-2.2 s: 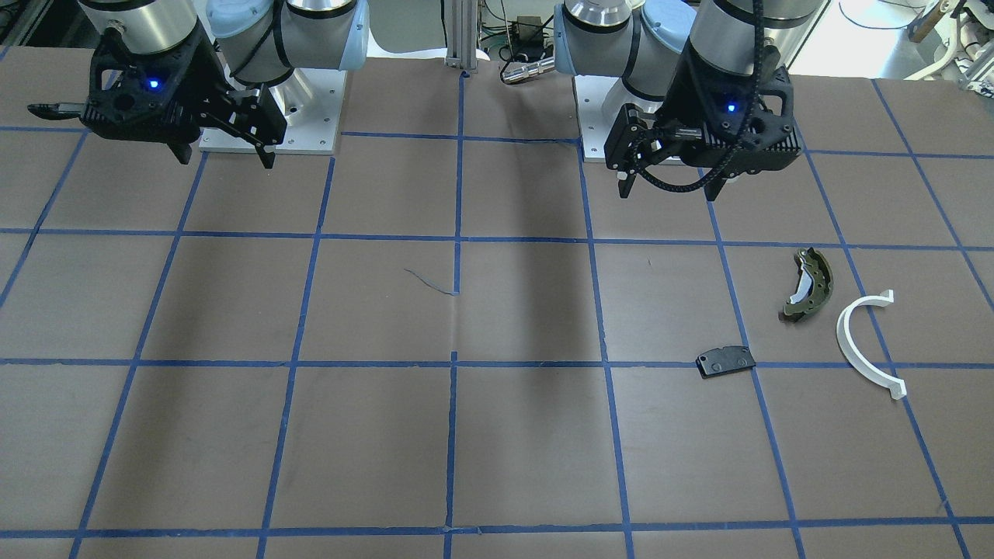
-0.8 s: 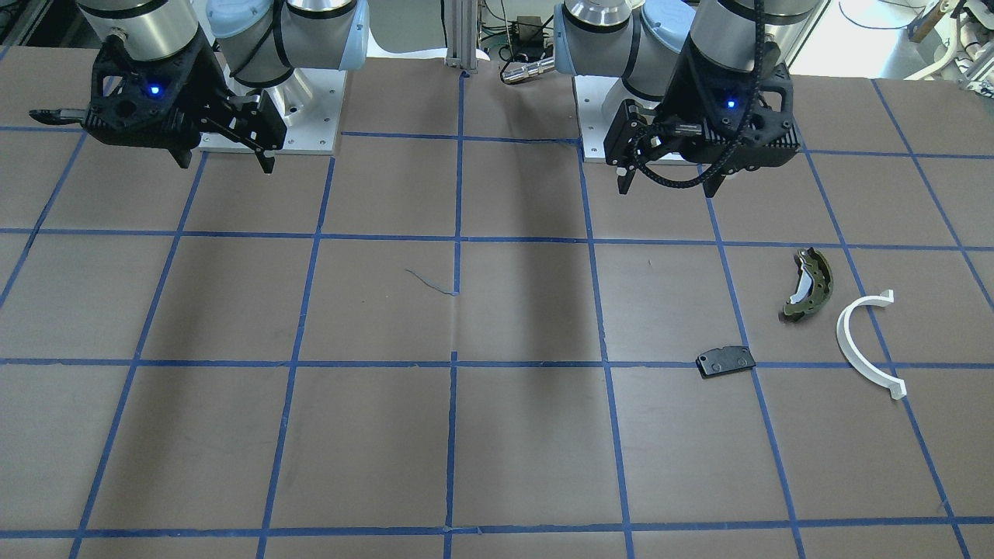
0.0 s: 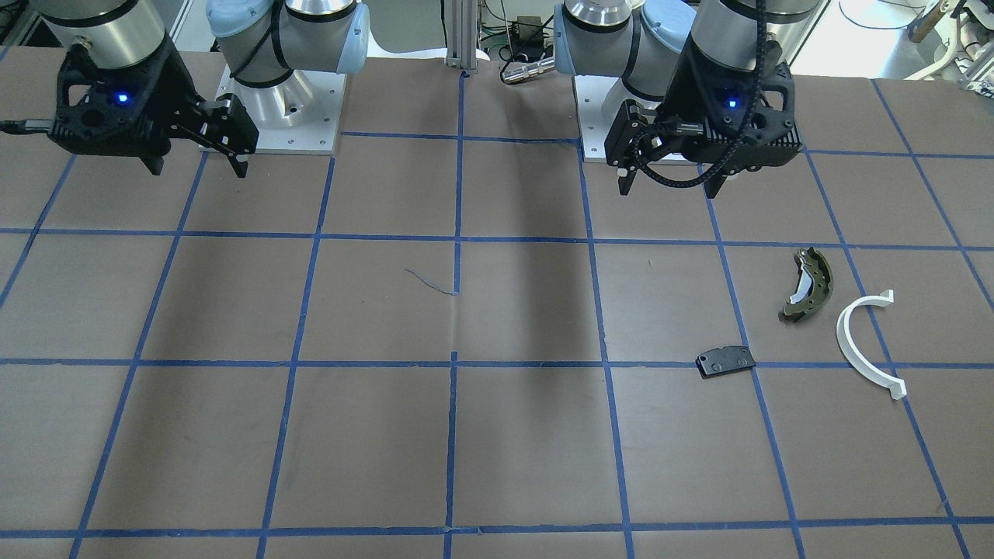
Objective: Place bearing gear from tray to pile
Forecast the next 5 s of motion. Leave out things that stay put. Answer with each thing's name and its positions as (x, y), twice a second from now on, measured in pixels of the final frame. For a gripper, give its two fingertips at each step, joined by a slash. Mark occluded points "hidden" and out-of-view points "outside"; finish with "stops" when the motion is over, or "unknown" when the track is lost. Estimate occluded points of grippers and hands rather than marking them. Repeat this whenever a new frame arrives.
robot's right gripper: (213, 175)/(138, 169) (140, 181)/(68, 166) (37, 183)/outside outside outside outside outside outside outside outside outside

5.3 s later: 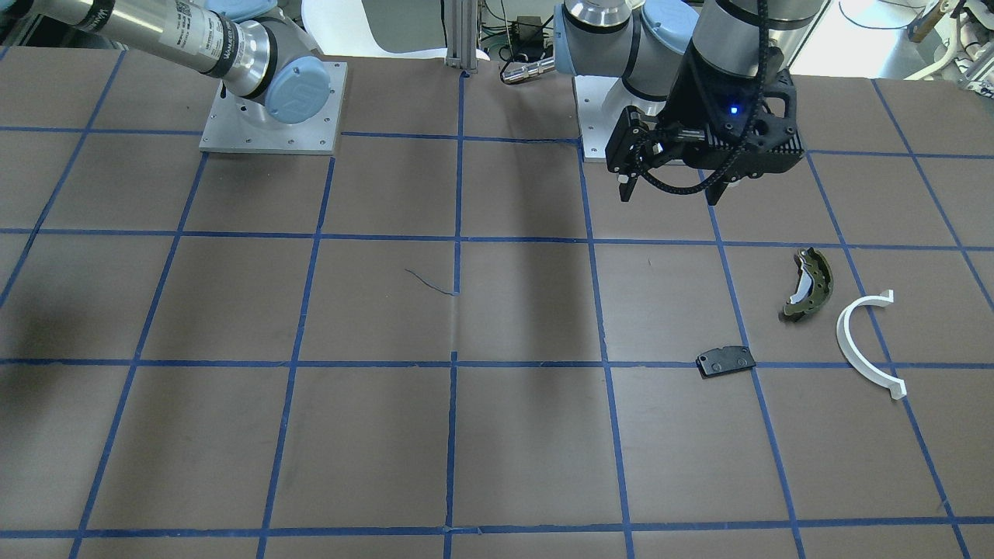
robot's right gripper: outside outside outside outside outside (84, 343)/(76, 339) (263, 348)/(254, 344) (392, 323)/(384, 320) (473, 313)/(466, 310) (495, 303)/(488, 301) (512, 312)/(479, 303)

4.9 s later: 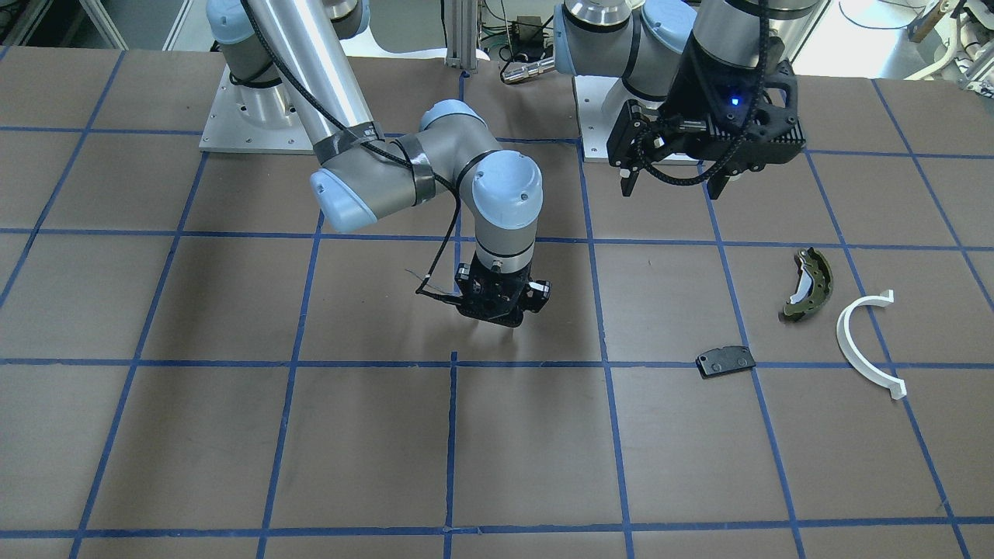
robot's left gripper: (707, 194)/(629, 191) (693, 210)/(618, 207) (597, 261)/(534, 261) (540, 285)/(487, 282) (533, 292)/(482, 288) (526, 299)/(483, 296) (508, 304)/(497, 303) (524, 310)/(516, 309) (624, 303)/(616, 303) (720, 289)/(712, 289) (751, 287)/(744, 288)
robot's right gripper: (509, 309)/(484, 303) (464, 340)/(409, 326) (287, 355)/(225, 341) (155, 338)/(95, 324) (26, 306)/outside outside outside outside outside outside outside

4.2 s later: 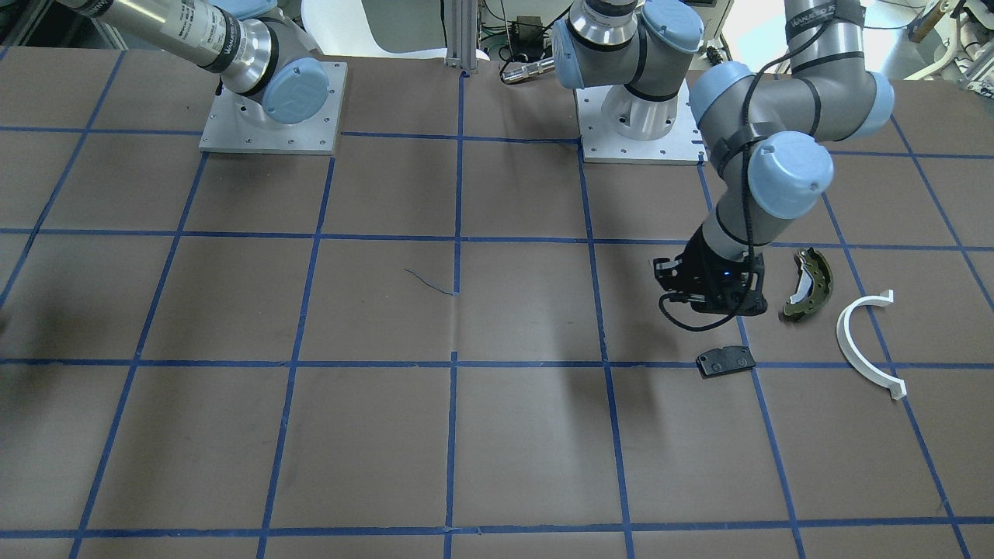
robot's left gripper: (675, 298)/(667, 297) (747, 287)/(739, 287) (750, 287)/(742, 287) (765, 283)/(723, 286) (745, 285)/(692, 293) (703, 239)/(635, 245) (692, 180)/(616, 181) (698, 181)/(621, 174) (704, 189)/(626, 182) stops
robot's right gripper: outside outside outside outside outside outside (12, 337)/(2, 337) (159, 359)/(150, 358) (315, 347)/(306, 345) (441, 322)/(433, 320) (480, 299)/(472, 298)

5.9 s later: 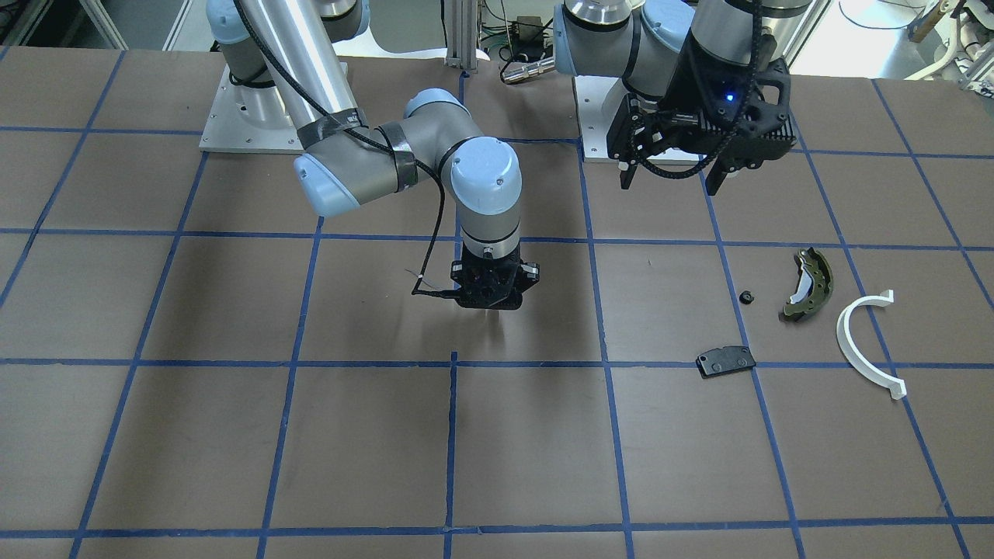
robot's left gripper: (703, 191)/(626, 185) (682, 206)/(611, 201) (619, 259)/(557, 257) (547, 280)/(492, 281) (520, 302)/(468, 303) (511, 307)/(471, 306) (507, 305)/(474, 305) (508, 302)/(478, 302) (502, 304)/(486, 304) (553, 306)/(536, 307) (665, 300)/(646, 302)
robot's right gripper: (502, 297)/(488, 296) (505, 314)/(452, 313) (420, 342)/(362, 343) (316, 316)/(252, 312) (274, 235)/(204, 227) (269, 216)/(197, 208) stops

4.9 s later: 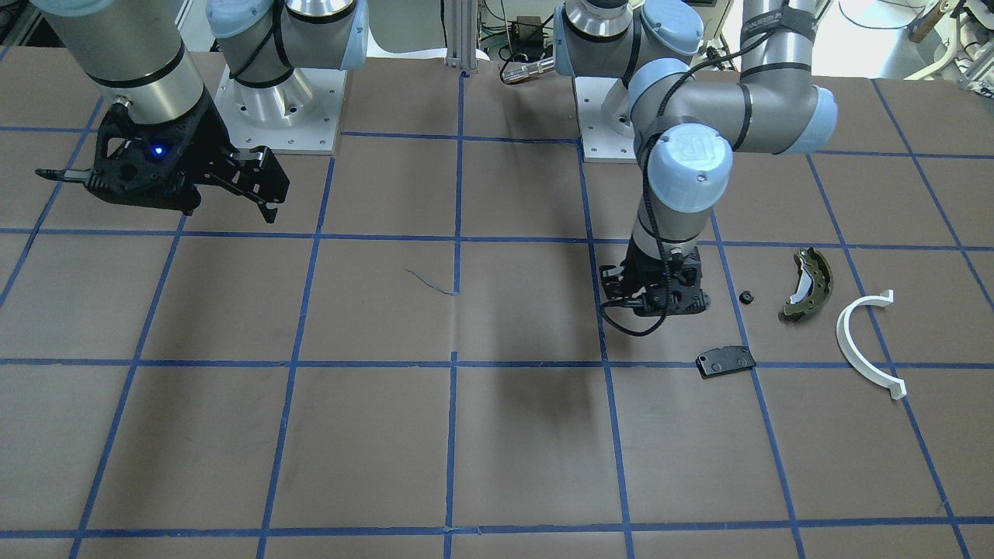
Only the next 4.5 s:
robot's left gripper: (648, 301)/(629, 303) (748, 286)/(730, 287) (788, 267)/(772, 268) (775, 279)/(760, 280) (770, 284)/(754, 285) (793, 282)/(745, 284) (776, 267)/(721, 271) (729, 218)/(657, 226) (707, 176)/(630, 180) (702, 176)/(626, 179)

